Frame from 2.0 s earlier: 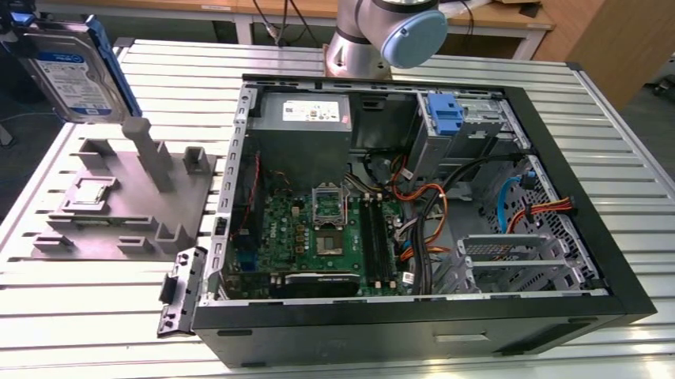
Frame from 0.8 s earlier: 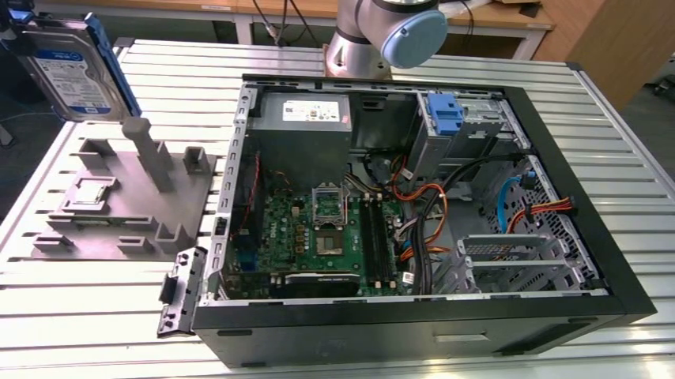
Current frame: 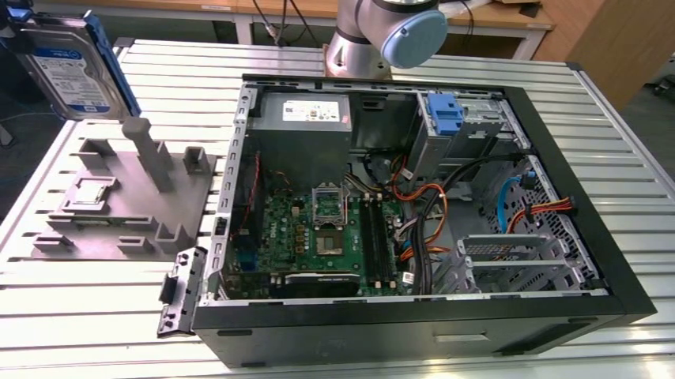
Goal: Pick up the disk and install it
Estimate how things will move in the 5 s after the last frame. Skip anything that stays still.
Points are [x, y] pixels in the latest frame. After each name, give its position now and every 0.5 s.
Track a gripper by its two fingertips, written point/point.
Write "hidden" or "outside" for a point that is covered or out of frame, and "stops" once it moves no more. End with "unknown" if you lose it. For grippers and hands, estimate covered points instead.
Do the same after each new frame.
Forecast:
hard disk in blue caddy: [74, 69] [73, 68] [73, 66] [71, 65] [70, 64] [69, 62] [68, 61] [67, 60] [66, 59] [65, 56] [64, 54]
gripper: [38, 41]/[27, 53] [37, 39]/[26, 52] [37, 38]/[25, 50] [36, 36]/[24, 49] [35, 35]/[23, 47] [33, 33]/[21, 45] [32, 31]/[20, 43] [31, 29]/[19, 41] [30, 28]/[18, 40] [29, 25]/[16, 38] [27, 23]/[14, 35]

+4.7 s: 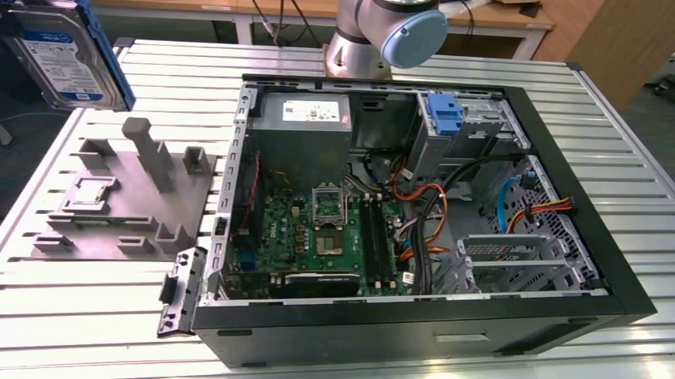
hard disk in blue caddy: [64, 55] [64, 53] [63, 52] [62, 51] [61, 50] [61, 49] [60, 48] [57, 44] [54, 37] stops
gripper: [28, 24]/[15, 36] [26, 22]/[14, 34] [25, 20]/[12, 32] [24, 19]/[12, 31] [24, 18]/[11, 30] [24, 18]/[11, 30] [23, 17]/[10, 29] [20, 12]/[7, 24] [16, 5]/[2, 16] stops

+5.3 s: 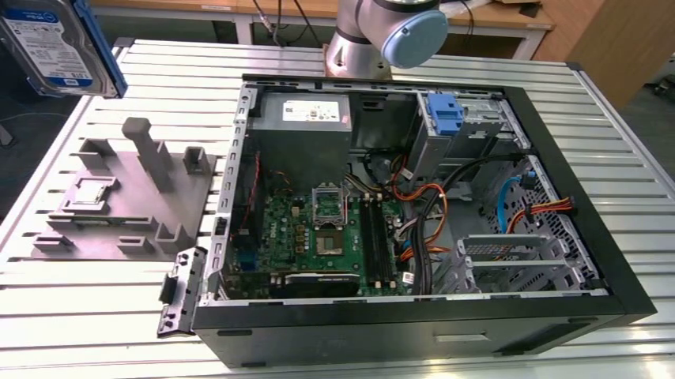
hard disk in blue caddy: [51, 36] [49, 34] [47, 30] [46, 27] [46, 27] [45, 26] [45, 25] stops
gripper: [12, 3]/outside [11, 2]/outside outside outside outside outside outside outside outside stops

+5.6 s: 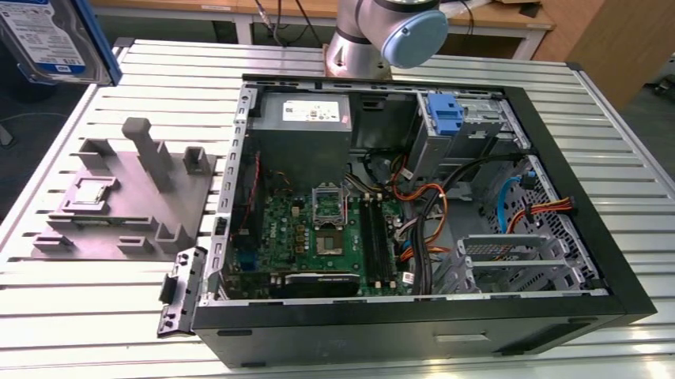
hard disk in blue caddy: [42, 20] [43, 20] [43, 20] [44, 20] [44, 20] [44, 20] [42, 18] [41, 17] [39, 15] [37, 11] [34, 7]

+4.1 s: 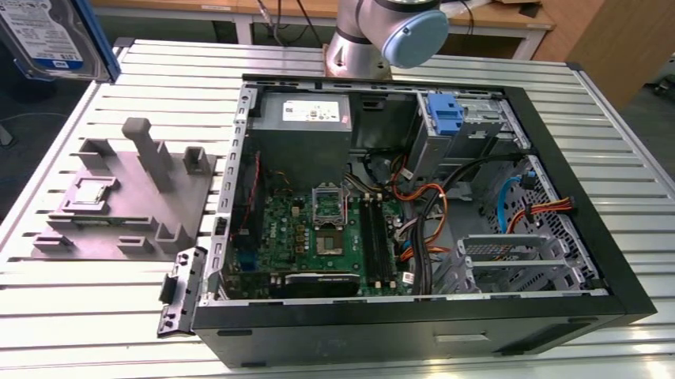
hard disk in blue caddy: [39, 15] [36, 11] [34, 6] [33, 5] [32, 4] [30, 2] [30, 1] [34, 1] [37, 1] stops

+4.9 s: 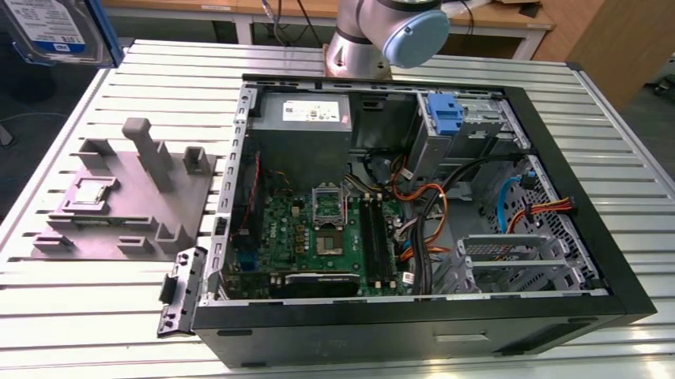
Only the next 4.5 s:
hard disk in blue caddy: [40, 1] [40, 1] [40, 1] [42, 2] [49, 2] [55, 3] stops

